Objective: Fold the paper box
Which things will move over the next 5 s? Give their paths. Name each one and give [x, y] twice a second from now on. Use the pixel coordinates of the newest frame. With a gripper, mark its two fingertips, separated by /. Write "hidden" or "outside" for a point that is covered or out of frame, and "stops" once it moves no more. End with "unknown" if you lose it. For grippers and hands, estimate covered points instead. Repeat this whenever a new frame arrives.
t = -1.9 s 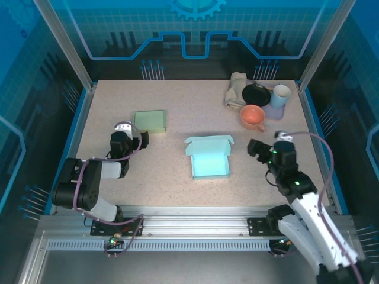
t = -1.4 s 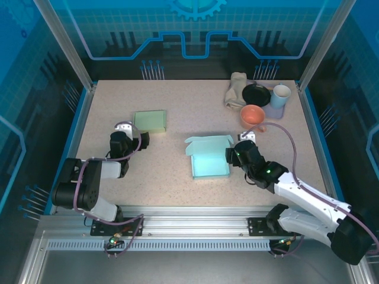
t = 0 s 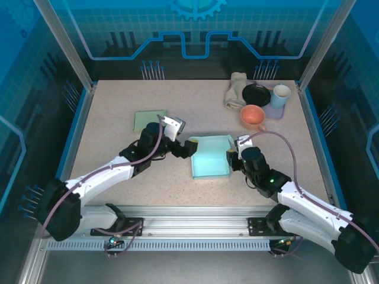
light blue paper box: [210, 157] [215, 153] [218, 156] [218, 161] [215, 168] [213, 172] [213, 166] [212, 153] [214, 156] [216, 159] [214, 153]
robot's left gripper: [181, 132]/[197, 142] [199, 147]/[201, 148] [203, 148]/[203, 149] [203, 152]/[203, 152] [199, 159]/[200, 160] [197, 162]/[197, 163] [198, 157]/[198, 158] [198, 145]/[199, 146] [198, 147]/[198, 147] [200, 150]/[200, 150] [198, 145]/[198, 145]
robot's right gripper: [230, 150]/[237, 148] [248, 153]/[254, 153] [242, 154]/[248, 154] [236, 154]/[243, 151] [228, 159]/[232, 156] [223, 165]/[227, 159] [227, 160]/[231, 154] [229, 158]/[235, 151] [235, 151]/[242, 145] [229, 153]/[234, 146] [237, 146]/[245, 140]

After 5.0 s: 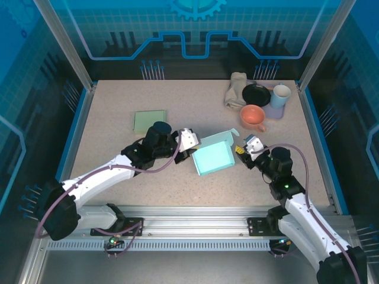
light blue paper box: [214, 153] [215, 158] [215, 162] [214, 165] [210, 164] [203, 160] [197, 167] [194, 170] [189, 168] [188, 166] [190, 164]
robot's left gripper: [198, 145]/[198, 145] [199, 149]/[199, 149] [199, 154]/[199, 154] [199, 157]/[199, 157] [197, 155]/[197, 156] [163, 123]/[182, 131] [146, 133]/[163, 123] [162, 146]/[176, 137] [170, 148]/[183, 142] [173, 155]/[183, 150] [170, 161]/[180, 155]
robot's right gripper: [237, 146]/[245, 140] [234, 148]/[240, 141] [230, 151]/[235, 144] [228, 155]/[231, 148] [227, 156]/[227, 156] [223, 153]/[223, 153] [212, 162]/[212, 162] [210, 162]/[210, 162] [208, 160]/[208, 160] [206, 162]/[206, 160] [211, 164]/[214, 158]

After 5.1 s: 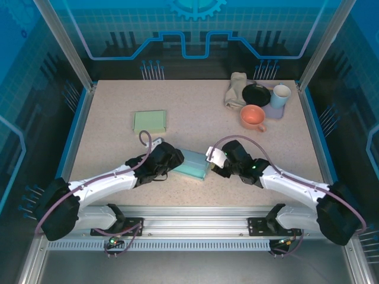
robot's left gripper: [169, 161]/[179, 156] [167, 164]/[178, 158] [164, 170]/[177, 163] [153, 173]/[168, 165] [159, 175]/[173, 170] [164, 175]/[179, 171] [161, 170]/[177, 167] [164, 171]/[179, 164] [170, 176]/[183, 169] [171, 175]/[182, 169] [172, 172]/[183, 166]
robot's right gripper: [214, 165]/[218, 157] [211, 154]/[226, 150] [198, 161]/[213, 157] [197, 160]/[211, 157] [197, 161]/[211, 157] [199, 161]/[212, 157] [199, 161]/[212, 158] [198, 161]/[211, 157] [198, 160]/[211, 157] [198, 160]/[211, 157] [199, 166]/[212, 162]

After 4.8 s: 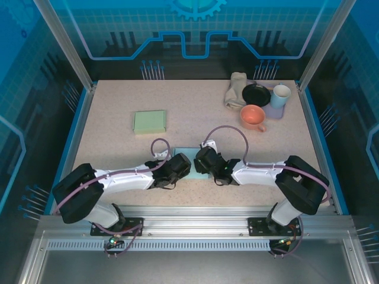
light blue paper box: [191, 163] [191, 160] [190, 158] [190, 157] [190, 157] [190, 157] [190, 154] [191, 146] [191, 144] [191, 141] [189, 140]
robot's left gripper: [172, 174]/[183, 168] [172, 171]/[183, 165] [172, 171]/[183, 164] [172, 169]/[183, 163] [172, 169]/[183, 163] [172, 169]/[183, 162] [173, 167]/[183, 161] [171, 169]/[182, 162] [160, 164]/[174, 157] [148, 143]/[165, 132] [163, 139]/[180, 131]
robot's right gripper: [199, 161]/[212, 158] [202, 169]/[213, 165] [204, 167]/[213, 166] [201, 167]/[209, 166] [200, 168]/[208, 166] [200, 169]/[208, 168] [201, 167]/[208, 165] [202, 167]/[209, 165] [206, 165]/[216, 163] [213, 149]/[227, 148] [208, 141]/[221, 141]

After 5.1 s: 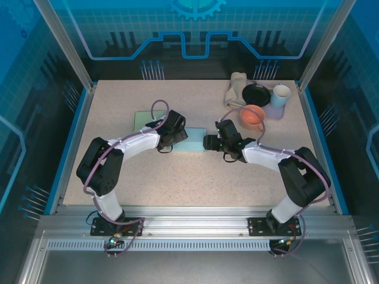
robot's left gripper: [163, 142]/[180, 135] [163, 145]/[179, 138] [164, 149]/[180, 141] [165, 153]/[181, 142] [167, 154]/[182, 140] [169, 156]/[183, 143] [170, 155]/[182, 144] [169, 155]/[181, 143] [169, 153]/[181, 141] stops
robot's right gripper: [207, 141]/[219, 141] [208, 136]/[220, 137] [200, 138]/[211, 138] [198, 137]/[209, 137] [198, 137]/[208, 137] [198, 137]/[208, 137] [198, 137]/[207, 137] [198, 139]/[208, 138] [196, 150]/[206, 148] [197, 147]/[207, 146] [199, 145]/[209, 143]

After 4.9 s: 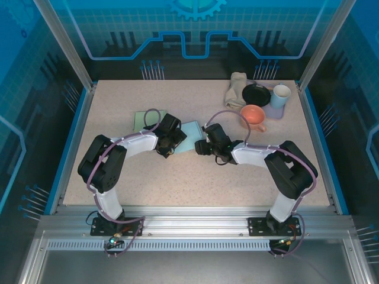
robot's left gripper: [169, 151]/[181, 139] [169, 151]/[181, 139] [169, 151]/[181, 139] [169, 150]/[181, 138] [169, 149]/[180, 137] [169, 149]/[180, 137] [170, 147]/[181, 135] [179, 149]/[191, 139] [179, 156]/[193, 146] [169, 124]/[187, 119] [176, 119]/[192, 118]
robot's right gripper: [198, 145]/[208, 143] [196, 145]/[204, 143] [196, 146]/[204, 144] [196, 145]/[204, 143] [198, 147]/[208, 145] [196, 145]/[201, 144] [192, 140]/[195, 140] [194, 140]/[197, 140] [207, 144]/[210, 144] [210, 141]/[210, 141] [209, 133]/[209, 133]

